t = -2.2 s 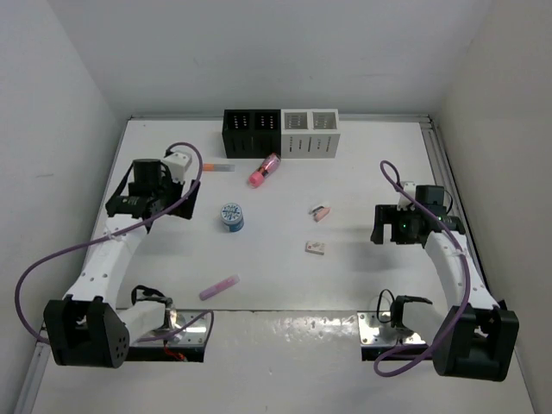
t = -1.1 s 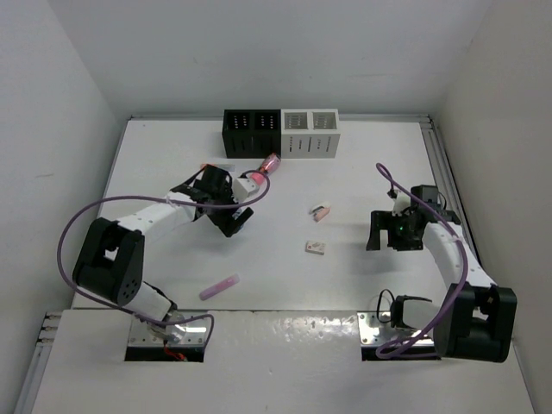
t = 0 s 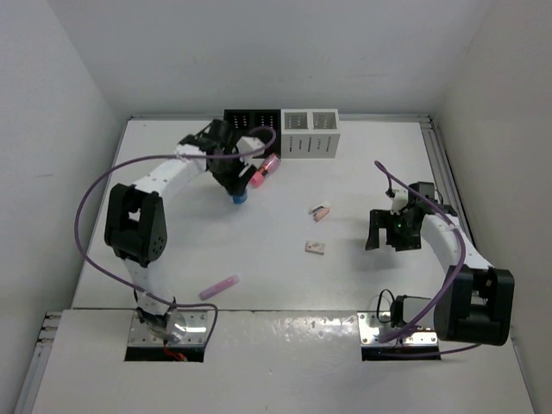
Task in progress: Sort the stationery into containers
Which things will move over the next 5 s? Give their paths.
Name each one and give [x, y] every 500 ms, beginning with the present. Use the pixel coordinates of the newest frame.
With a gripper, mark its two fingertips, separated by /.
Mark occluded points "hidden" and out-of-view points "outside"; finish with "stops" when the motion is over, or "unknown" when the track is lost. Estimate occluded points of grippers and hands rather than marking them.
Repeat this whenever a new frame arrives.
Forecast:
blue round jar: [238, 191] [235, 136] [230, 124] [232, 117] [237, 122] [239, 127] [239, 132] stops
purple highlighter: [219, 287] [219, 287] [219, 287] [219, 287] [219, 287] [219, 287] [219, 287] [219, 287] [220, 287] [221, 283] [243, 238]
robot's left gripper: [229, 180]/[242, 194] [225, 119]/[242, 130] [212, 112]/[231, 119] [220, 107]/[238, 114] [223, 112]/[240, 120] [227, 119]/[244, 126] [209, 68]/[237, 80] [213, 216]/[222, 231] [227, 262]/[228, 282] [231, 278]/[230, 289] [247, 248]/[249, 256]
robot's right gripper: [367, 248]/[394, 249] [366, 248]/[393, 249] [366, 246]/[393, 249] [366, 246]/[393, 248] [365, 247]/[392, 250] [365, 248]/[392, 250] [359, 226]/[385, 226] [343, 238]/[366, 229] [348, 240]/[371, 231] [354, 239]/[379, 232] [359, 239]/[382, 232]

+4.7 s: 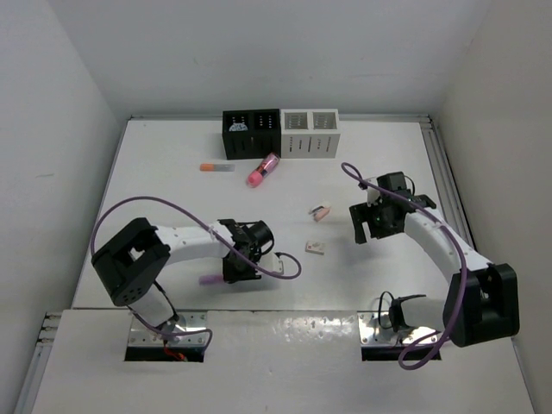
purple highlighter: [221, 279] [262, 202] [267, 187] [270, 174] [274, 172] [279, 181] [282, 188] [276, 163] [272, 100] [267, 112] [266, 119]
robot's left gripper: [231, 274]/[231, 282] [271, 198]/[274, 205] [260, 145]/[263, 145] [268, 151]/[268, 146] [274, 163]/[275, 158] [281, 172]/[282, 167] [284, 176]/[285, 171] [261, 166]/[267, 148] [183, 138]/[202, 133] [184, 161]/[200, 166] [188, 154]/[201, 165]
robot's right gripper: [356, 240]/[381, 233] [364, 210]/[385, 205] [336, 193]/[352, 184] [316, 167]/[325, 153] [293, 194]/[299, 173] [282, 197]/[287, 178] [276, 203]/[278, 194] [271, 191]/[272, 183] [271, 76]/[277, 72] [263, 107]/[268, 104] [262, 100]/[268, 97]

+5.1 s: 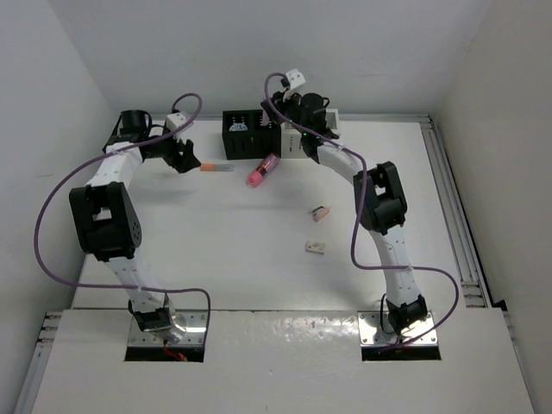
purple highlighter: [266, 119] [261, 128] stops
orange highlighter: [217, 167] [217, 167] [217, 167] [213, 190] [215, 210] [240, 184] [255, 194] [263, 203] [262, 202] [262, 201] [267, 151]
robot's left gripper: [188, 150]/[200, 164] [203, 144]/[210, 159] [221, 160]/[224, 172] [222, 184]/[222, 189] [219, 212]/[221, 216] [245, 164]/[250, 164] [257, 190]/[262, 187] [265, 199]/[270, 196] [265, 197]/[270, 194] [262, 197]/[272, 193] [201, 114]/[203, 114]
robot's right gripper: [262, 103]/[268, 100] [270, 116]/[286, 110] [298, 99]/[314, 93] [304, 109]/[320, 103] [308, 134]/[322, 125] [291, 195]/[298, 173] [269, 220]/[265, 203] [256, 222]/[250, 210] [253, 221]/[249, 214] [250, 214]/[248, 211] [252, 166]/[253, 159]

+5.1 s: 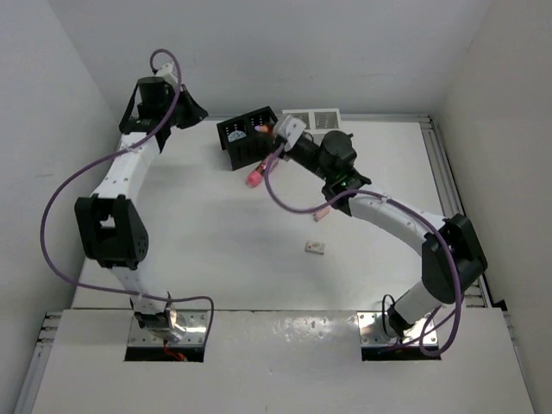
orange highlighter: [268, 136] [277, 120] [279, 117] [282, 114] [282, 113] [284, 114] [284, 114] [282, 113] [280, 112] [276, 111] [270, 119]
robot's left gripper: [207, 113]/[207, 113] [212, 129]/[212, 129] [219, 120]/[219, 120] [205, 123]/[205, 123] [216, 138]/[216, 138] [223, 136]/[223, 136] [221, 129]/[221, 129] [221, 122]/[223, 122] [212, 116]/[227, 113] [172, 117]/[199, 116] [205, 168]/[225, 175]
robot's right gripper: [259, 130]/[262, 124] [271, 103]/[276, 100] [277, 94]/[282, 93] [280, 93]/[285, 92] [281, 92]/[286, 91] [283, 93]/[288, 92] [284, 93]/[288, 92] [281, 99]/[286, 98] [279, 100]/[284, 99] [272, 89]/[277, 88] [264, 105]/[281, 100]

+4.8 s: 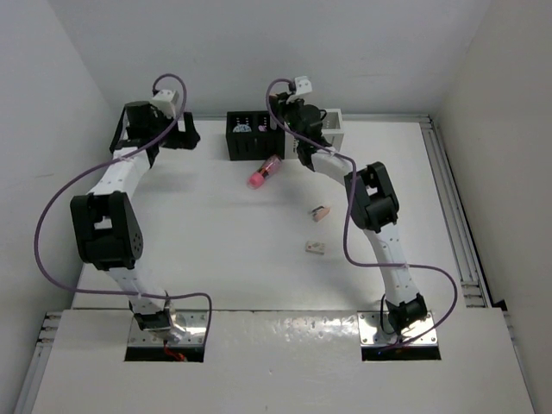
orange highlighter: [273, 112] [267, 128] stops
pink-capped tube: [265, 172] [266, 172] [266, 173] [265, 173] [277, 198] [286, 210] [275, 211] [266, 211] [266, 211] [266, 208] [269, 203]
robot's left gripper: [176, 133]/[200, 137] [235, 175]/[253, 187] [253, 170]/[272, 181] [255, 170]/[273, 180] [268, 196]/[278, 203] [284, 217]/[292, 218] [272, 220]/[283, 217] [260, 220]/[273, 219] [260, 218]/[273, 217] [262, 217]/[275, 215] [263, 212]/[276, 210]
robot's right gripper: [270, 96]/[275, 95] [271, 115]/[289, 109] [322, 110]/[343, 104] [343, 140]/[362, 136] [343, 160]/[360, 154] [326, 203]/[335, 185] [291, 241]/[289, 235] [270, 241]/[267, 236] [262, 228]/[259, 220] [259, 224]/[256, 218] [260, 218]/[259, 215]

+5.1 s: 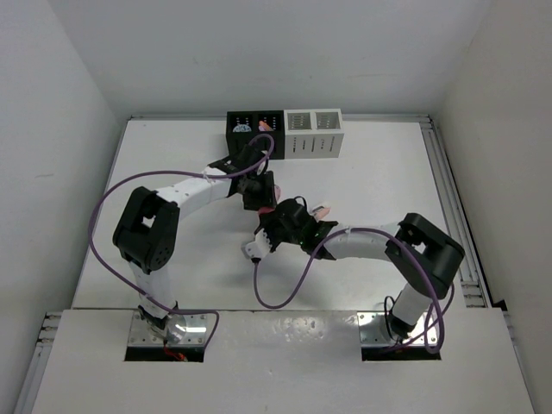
pink-capped tube: [270, 202] [278, 207] [283, 195] [290, 139] [300, 102] [305, 110] [298, 125] stops
robot's left gripper: [264, 210]/[277, 209] [262, 213]/[286, 209] [240, 201]/[264, 192] [208, 205]/[231, 194] [201, 202]/[225, 194] [200, 200]/[225, 194] [201, 200]/[225, 194] [201, 195]/[225, 190] [200, 198]/[224, 194] [200, 197]/[224, 193] [204, 195]/[226, 190]
robot's right gripper: [261, 217]/[261, 216] [269, 214]/[268, 213] [275, 198]/[275, 197] [295, 113]/[296, 112] [307, 82]/[308, 82] [311, 92]/[312, 92] [300, 109]/[313, 103] [313, 180]/[333, 169] [313, 216]/[333, 204] [315, 229]/[330, 213] [313, 255]/[319, 237]

